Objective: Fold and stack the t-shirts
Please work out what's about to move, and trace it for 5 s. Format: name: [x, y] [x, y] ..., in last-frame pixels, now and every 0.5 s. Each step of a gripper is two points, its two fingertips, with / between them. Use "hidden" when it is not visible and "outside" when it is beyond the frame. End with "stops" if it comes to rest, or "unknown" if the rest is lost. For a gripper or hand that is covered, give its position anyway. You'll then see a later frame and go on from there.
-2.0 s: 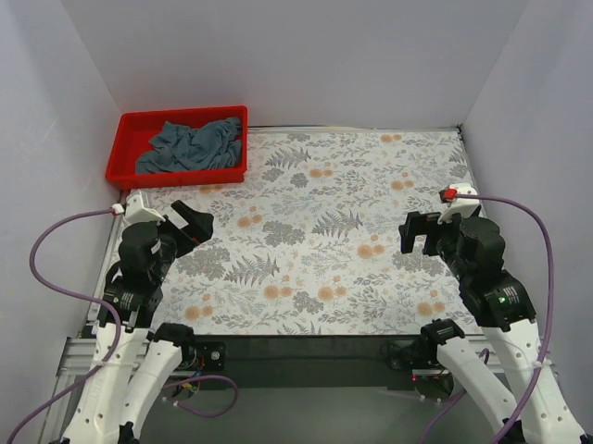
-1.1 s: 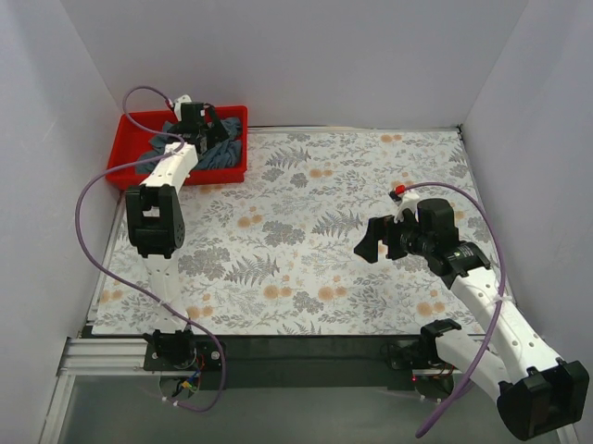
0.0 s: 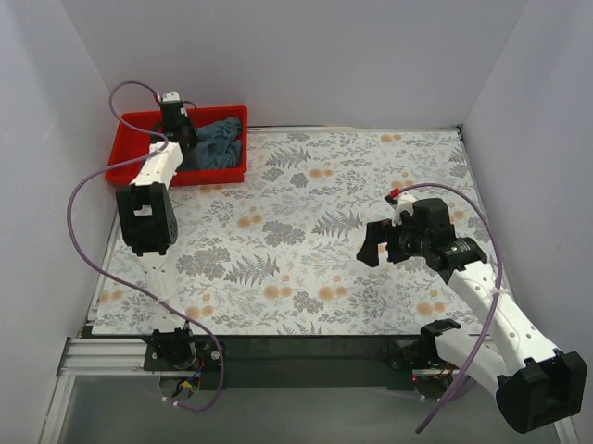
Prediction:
blue-gray t-shirt: [202, 145] [284, 114] [357, 228] [337, 254] [334, 259] [334, 256] [333, 245] [331, 235] [334, 235] [326, 229] [312, 219]
robot's left gripper: [195, 137]/[195, 137] [308, 68]/[308, 67] [299, 155]/[303, 152] [269, 222]/[285, 206] [271, 248]/[285, 231] [277, 251]/[283, 244] [306, 200]/[312, 196] [285, 204]/[304, 193] [302, 272]/[322, 262] [301, 284]/[301, 284] [246, 230]/[260, 225]
robot's right gripper: [358, 254]/[383, 246] [389, 214]/[423, 213] [399, 216]/[434, 214] [378, 248]/[404, 246] [391, 249]/[417, 253] [390, 250]/[396, 251] [341, 265]/[341, 265] [336, 247]/[350, 243] [389, 232]/[410, 237] [393, 239]/[414, 244] [394, 239]/[415, 243]

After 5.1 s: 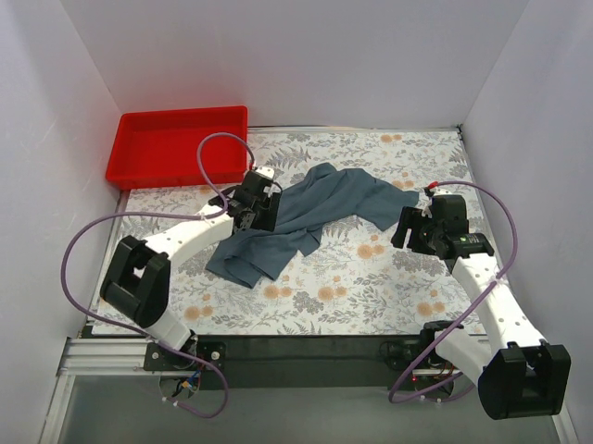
blue-gray t-shirt: [309, 217] [312, 216] [312, 216] [312, 216] [312, 216] [312, 216] [312, 216] [313, 216] [314, 217] [345, 199] [375, 180]
robot's left gripper: [254, 226]/[271, 219] [281, 270]/[292, 266] [275, 279]/[288, 276] [278, 277]/[278, 277] [275, 279]/[275, 279] [274, 281]/[274, 281] [272, 281]/[272, 281] [271, 281]/[271, 281] [270, 280]/[270, 280] [258, 200]/[258, 200] [245, 113]/[245, 113]
robot's right gripper: [395, 238]/[416, 243] [394, 240]/[415, 244] [394, 240]/[415, 243] [397, 229]/[417, 235] [419, 201]/[433, 207] [414, 192]/[424, 195] [413, 191]/[423, 193] [410, 192]/[418, 192] [413, 199]/[413, 199] [476, 145]/[476, 145] [587, 69]/[587, 69]

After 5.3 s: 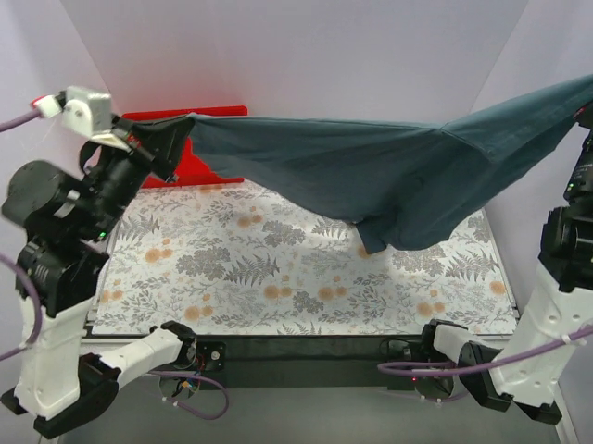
blue-gray t-shirt: [394, 169] [386, 211] [369, 241] [353, 244] [351, 238] [350, 236] [352, 236] [354, 243] [353, 250] [352, 254] [351, 255]
robot's left gripper: [202, 118]/[202, 118] [220, 121]/[220, 121] [253, 166]/[253, 166] [259, 182]/[259, 182] [263, 152]/[263, 152] [252, 158]/[266, 142] [274, 236]/[289, 222] [265, 278]/[280, 264] [251, 304]/[269, 287] [261, 251]/[276, 232] [264, 248]/[280, 231]
robot's right gripper: outside outside [473, 95]/[473, 95] [447, 140]/[447, 140] [441, 125]/[443, 125] [426, 123]/[446, 127] [403, 194]/[418, 200] [402, 245]/[419, 253] [406, 263]/[422, 275] [406, 197]/[412, 204] [402, 178]/[408, 186]

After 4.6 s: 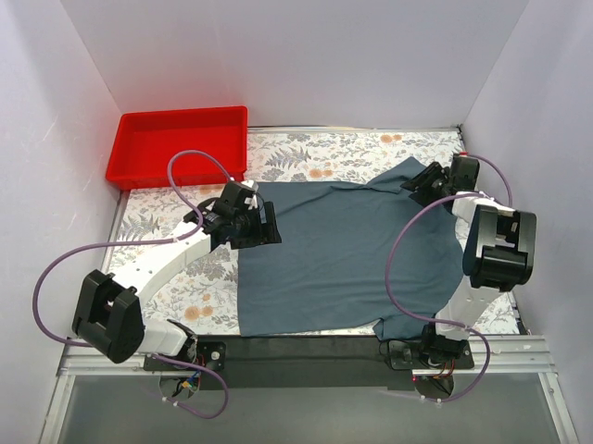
blue-gray t-shirt: [351, 255] [351, 255] [350, 255] [351, 255] [352, 254] [354, 253] [354, 253] [354, 254] [354, 251] [355, 244] [355, 238]
robot's left gripper: [263, 249]/[279, 232] [265, 247]/[281, 230] [265, 248]/[281, 232] [264, 250]/[280, 234] [263, 250]/[279, 233] [265, 249]/[281, 232] [266, 248]/[282, 232] [267, 248]/[283, 231] [278, 229]/[293, 214] [284, 215]/[300, 203] [288, 194]/[303, 181]
robot's right gripper: [403, 185]/[409, 193] [398, 181]/[404, 189] [396, 180]/[399, 184] [388, 148]/[389, 149] [377, 142]/[381, 146] [415, 165]/[421, 169] [428, 198]/[433, 204] [432, 201]/[439, 206] [430, 199]/[438, 203] [428, 206]/[435, 209] [428, 180]/[436, 184]

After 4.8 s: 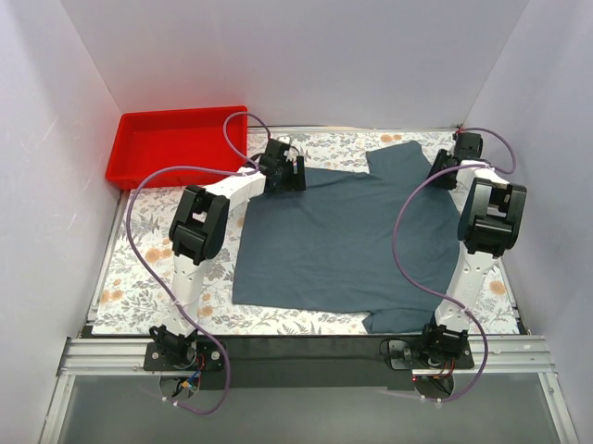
blue-gray t-shirt: [355, 241] [354, 233] [354, 228] [354, 228] [360, 216] [363, 209] [363, 209] [363, 209] [363, 208] [361, 205] [359, 202]
robot's left gripper: [288, 194]/[303, 181] [286, 186]/[302, 171] [276, 213]/[293, 195] [269, 248]/[285, 232] [274, 231]/[289, 214] [271, 220]/[288, 203] [253, 245]/[271, 228] [250, 252]/[268, 235] stops
robot's right gripper: [428, 180]/[436, 183] [429, 166]/[438, 169] [431, 215]/[441, 220] [424, 245]/[435, 250] [429, 222]/[439, 227] [430, 214]/[442, 218] [399, 272]/[411, 276] [398, 282]/[410, 287] [402, 274]/[408, 277] [412, 236]/[412, 236] [396, 201]/[402, 201]

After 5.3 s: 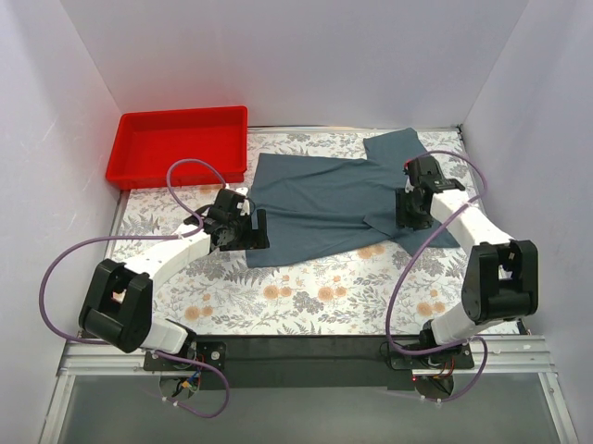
blue-gray t-shirt: [358, 200] [358, 200] [358, 200] [360, 204] [365, 214] [367, 216] [367, 216] [367, 216] [367, 216] [364, 219] [359, 222]
robot's left gripper: [249, 254]/[268, 237] [250, 254]/[268, 238] [249, 254]/[267, 237] [245, 248]/[263, 231] [242, 246]/[261, 229] [243, 249]/[261, 233] [250, 258]/[261, 248] [236, 262]/[246, 252] [266, 242]/[275, 233] [260, 260]/[269, 252] [249, 263]/[259, 253]
robot's right gripper: [400, 228]/[412, 228] [413, 249]/[423, 255] [415, 251]/[415, 251] [433, 264]/[433, 264] [441, 285]/[441, 285] [430, 279]/[444, 285] [425, 245]/[435, 252] [433, 253]/[443, 260] [436, 250]/[446, 257] [440, 252]/[449, 259] [439, 256]/[449, 264]

